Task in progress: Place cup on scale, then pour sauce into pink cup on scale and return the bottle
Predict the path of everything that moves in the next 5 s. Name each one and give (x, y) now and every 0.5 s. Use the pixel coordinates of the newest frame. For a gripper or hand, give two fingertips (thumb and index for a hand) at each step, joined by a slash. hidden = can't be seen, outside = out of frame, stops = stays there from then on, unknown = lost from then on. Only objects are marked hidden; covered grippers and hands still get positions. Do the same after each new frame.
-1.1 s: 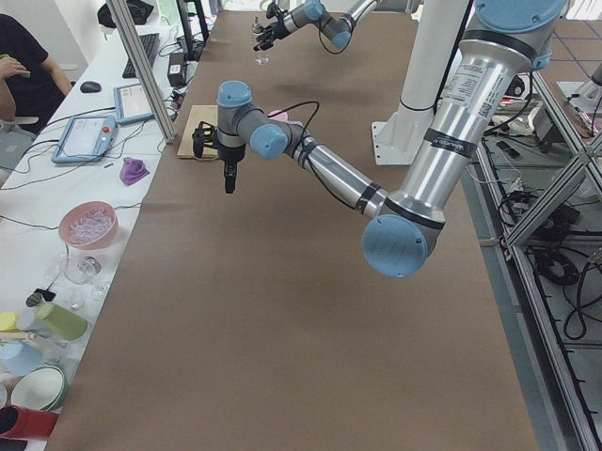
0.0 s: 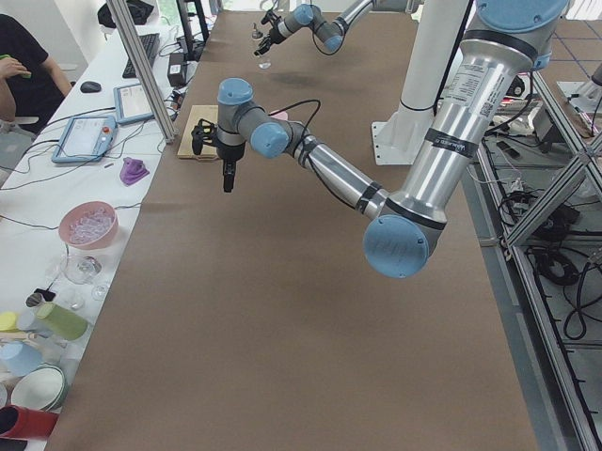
robot's right gripper: (256, 53)/(260, 46) (259, 55)/(263, 48) (260, 57)/(264, 49) (261, 57)/(265, 50) (263, 59)/(267, 51) (264, 60)/(268, 52) (268, 62)/(272, 51) (274, 61)/(278, 50) (284, 56)/(288, 46) (293, 39)/(296, 31) (290, 11)/(290, 1)

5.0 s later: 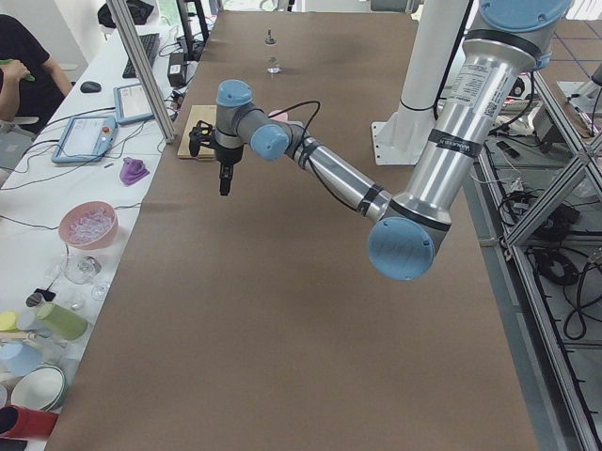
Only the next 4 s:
person's hand: (17, 62)/(27, 71) (12, 62)/(17, 71) (7, 63)/(6, 70) (4, 60)/(1, 67) (3, 56)/(2, 65) (7, 59)/(8, 68) (9, 62)/(14, 71) (4, 62)/(9, 70) (3, 60)/(8, 69)
robot's left gripper: (224, 195)/(227, 173) (208, 213)/(215, 190) (199, 268)/(210, 240) (217, 313)/(227, 280) (236, 332)/(242, 297) (247, 345)/(253, 309) (247, 346)/(252, 311) stops

